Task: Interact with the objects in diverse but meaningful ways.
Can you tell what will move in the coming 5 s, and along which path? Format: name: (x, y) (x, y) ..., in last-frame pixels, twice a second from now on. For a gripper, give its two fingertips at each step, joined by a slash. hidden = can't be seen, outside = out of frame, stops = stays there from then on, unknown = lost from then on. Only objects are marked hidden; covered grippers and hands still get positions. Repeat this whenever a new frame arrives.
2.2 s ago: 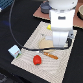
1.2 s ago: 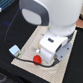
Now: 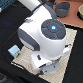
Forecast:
gripper: (48, 64)/(52, 62) (54, 59)/(59, 56) (61, 45)/(65, 42) (63, 35)/(66, 32) (64, 30)/(66, 27) (64, 26)/(65, 23) (62, 23)/(63, 21) (58, 25)/(59, 23) (55, 28)/(56, 25) (54, 29)/(54, 27) (53, 30)/(54, 27)

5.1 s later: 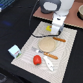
yellow butter box: (52, 29) (49, 26) (46, 23) (43, 23) (40, 27) hidden (32, 41) (32, 41) stops
gripper: (53, 30)/(54, 27) (52, 26)/(52, 23) (48, 22)/(48, 20) (45, 23)/(45, 21) (42, 28)/(43, 25) (37, 34)/(39, 31) (32, 40)/(34, 38) (30, 43)/(32, 41) (32, 39)/(35, 37) (34, 38)/(38, 36) (36, 43)/(40, 42)

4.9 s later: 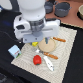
red toy tomato: (37, 60) (37, 60) (37, 60) (37, 60) (37, 60) (36, 60) (35, 60) (42, 54) (50, 44) (51, 41) (49, 42)
gripper: (36, 41)/(41, 41) (31, 50)/(36, 50) (29, 56)/(34, 57) (31, 60)/(36, 60) (31, 60)/(36, 61) (31, 60)/(36, 61) (32, 60)/(36, 60) (38, 54)/(43, 54) (48, 42)/(53, 42) (49, 40)/(53, 40) (46, 42)/(49, 41)

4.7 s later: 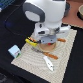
red toy tomato: (50, 41) (48, 43) (47, 43) (46, 43) (44, 44) (43, 44) stops
gripper: (47, 41)/(51, 41) (45, 42)/(49, 42) (45, 41)/(49, 41) (40, 37)/(44, 37) (38, 36)/(41, 34) (36, 34)/(39, 31) (32, 32)/(34, 30) (27, 34)/(30, 32) (20, 38)/(23, 35) (13, 42)/(17, 39) (10, 46)/(14, 43)

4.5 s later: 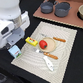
light blue milk carton: (15, 51) (15, 51) (15, 51) (15, 51) (13, 53) (15, 52) (24, 41) (38, 26) (48, 15) (51, 12) (49, 17)
gripper: (13, 42)/(17, 39) (10, 46)/(14, 43) (12, 48)/(16, 45) (11, 51)/(14, 48) (8, 54)/(12, 52) (9, 55)/(13, 51) (20, 43)/(23, 40) (35, 25)/(37, 22) (46, 14)/(47, 12) (49, 11)/(50, 8) (47, 19)/(47, 16)

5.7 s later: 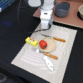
gripper: (44, 25)/(45, 22) (47, 19)/(47, 17) (50, 7)/(50, 5) (53, 3)/(54, 1) (55, 3)/(57, 1) (53, 8)/(56, 5) (48, 17)/(51, 14) (44, 25)/(48, 23) (45, 34)/(49, 33) (44, 44)/(48, 42) (41, 46)/(45, 45)

